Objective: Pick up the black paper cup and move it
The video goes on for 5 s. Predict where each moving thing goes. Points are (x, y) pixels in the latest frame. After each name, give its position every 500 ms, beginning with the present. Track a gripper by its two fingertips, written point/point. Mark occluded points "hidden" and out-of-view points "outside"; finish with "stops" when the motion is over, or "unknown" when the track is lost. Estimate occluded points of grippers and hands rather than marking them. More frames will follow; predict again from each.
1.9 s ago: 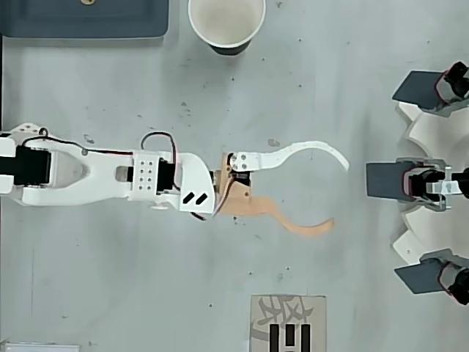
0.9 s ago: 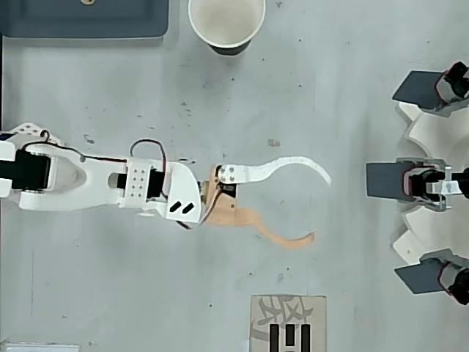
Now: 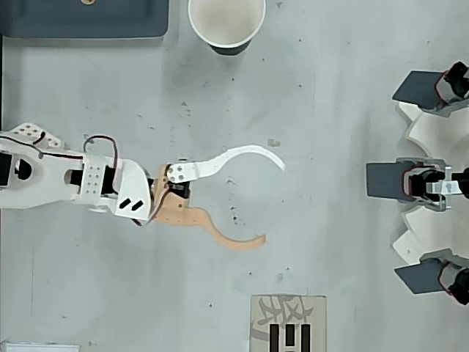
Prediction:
gripper: (251, 210)/(255, 181) (223, 205)/(228, 168) (209, 191)/(210, 146) (208, 140)/(197, 87) (196, 95)/(173, 40) (195, 69)/(167, 19) (210, 53)/(182, 4) (229, 35)/outside (239, 23)/outside (239, 22)/outside (241, 20)/outside

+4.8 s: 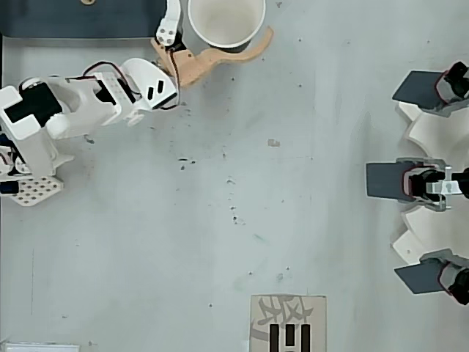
black paper cup with white interior: (227, 15) (228, 15) (234, 16) (239, 17) (231, 22) (214, 40) (213, 71) (230, 109) (247, 148) (273, 179) (307, 181)
gripper: (240, 19)/outside (244, 18)/outside (244, 20)/(232, 2) (244, 20)/(237, 10) (237, 18)/(230, 7) (223, 39)/(217, 29) (212, 76)/(207, 64) (224, 120)/(220, 106) (241, 160)/(241, 145) (278, 182)/(278, 167) (309, 183)/(310, 168)

